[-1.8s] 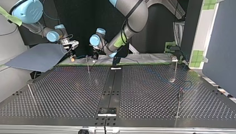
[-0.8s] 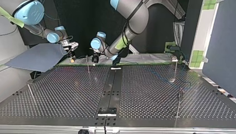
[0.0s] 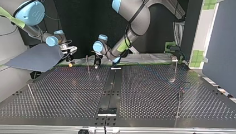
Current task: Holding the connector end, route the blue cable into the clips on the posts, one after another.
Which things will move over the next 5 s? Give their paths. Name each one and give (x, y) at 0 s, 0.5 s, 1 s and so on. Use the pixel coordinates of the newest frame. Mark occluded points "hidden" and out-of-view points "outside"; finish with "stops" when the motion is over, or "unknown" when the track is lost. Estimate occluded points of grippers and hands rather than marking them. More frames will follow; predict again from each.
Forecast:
blue cable: (142, 65) (142, 67) (143, 64) (145, 61) (143, 65) stops
robot's left gripper: (96, 67) (96, 66) (97, 63) (92, 61) (94, 52) (90, 51) stops

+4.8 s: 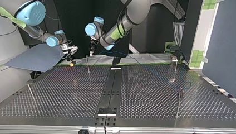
blue cable: (142, 65) (142, 65) (142, 65) (142, 65) (142, 65) (142, 65) (142, 65) (142, 65) (142, 65) (139, 68) (138, 68)
robot's left gripper: (91, 53) (87, 52) (88, 53) (93, 52) (98, 47) (104, 44) (112, 39) (120, 31) (128, 22) (136, 15) (136, 15)
robot's right gripper: (73, 63) (73, 63) (74, 63) (74, 63) (74, 63) (74, 63) (74, 63) (74, 63) (71, 63) (64, 65) (65, 66)

